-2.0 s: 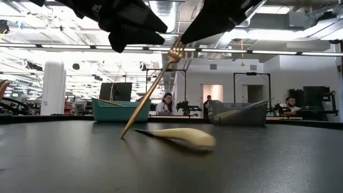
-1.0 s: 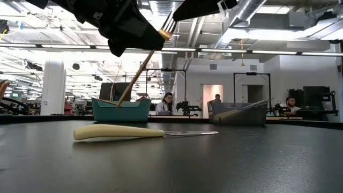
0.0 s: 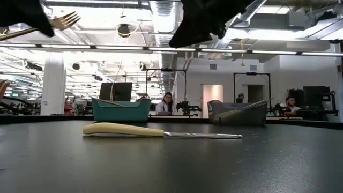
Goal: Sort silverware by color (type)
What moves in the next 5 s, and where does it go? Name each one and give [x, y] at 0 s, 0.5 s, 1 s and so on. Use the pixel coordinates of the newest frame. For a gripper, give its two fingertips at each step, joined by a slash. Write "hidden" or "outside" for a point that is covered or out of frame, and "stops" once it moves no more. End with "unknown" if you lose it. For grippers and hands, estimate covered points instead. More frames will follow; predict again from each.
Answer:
gold fork: [36, 29] [13, 44] hidden hidden hidden [49, 128] [47, 127] [40, 86] [20, 60] hidden hidden
left gripper: [51, 36]/[54, 33] [24, 54]/[27, 50] [19, 60]/[24, 57] [20, 69]/[26, 65] [47, 83]/[51, 80] [67, 102]/[71, 99] [62, 131]/[66, 128] [62, 87]/[66, 84] outside outside outside
right gripper: [169, 44]/[175, 48] [168, 41]/[175, 45] [168, 41]/[175, 45] [168, 41]/[175, 46] [168, 45]/[174, 50] [169, 48]/[174, 54] [170, 50]/[176, 56] [172, 52]/[178, 58] [175, 56]/[181, 62] stops

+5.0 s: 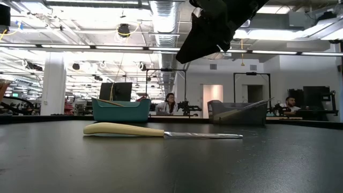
knife with cream handle: [159, 132] [159, 132] [159, 132] [161, 132] [165, 132] [201, 111] [238, 90] [248, 95] [243, 109] stops
left gripper: outside outside [55, 52]/[61, 47] [93, 48]/[102, 45] [94, 54]/[103, 52] [107, 55]/[117, 53] [120, 56]/[131, 55] [126, 66]/[136, 67] [136, 78]/[145, 78] [154, 62]/[162, 58] [155, 30]/[160, 25]
right gripper: [176, 57]/[182, 63] [167, 117]/[173, 119] [141, 100]/[149, 106] [139, 133]/[144, 131] [144, 132]/[147, 130] [185, 113]/[188, 111] [226, 94]/[229, 91] [238, 90]/[241, 88] [224, 81]/[227, 82] [215, 37]/[218, 42] [222, 3]/[225, 5]

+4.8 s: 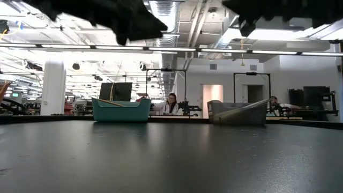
left gripper: [162, 35]/[167, 28] [145, 21]/[148, 19] [125, 8]/[128, 5] [110, 18]/[113, 16] [92, 28]/[94, 25] [88, 25]/[91, 22] [82, 25]/[84, 22] [81, 29]/[83, 27] [81, 34]/[83, 32] [81, 39]/[83, 36] [81, 39]/[83, 36]
right gripper: [222, 3]/[225, 5] outside [258, 8]/[262, 10] [254, 32]/[257, 35] [267, 21]/[269, 25] [267, 21]/[269, 25] [271, 26]/[274, 29] [272, 32]/[275, 35] [273, 38]/[275, 40] [273, 43]/[275, 46] [272, 49]/[274, 52]

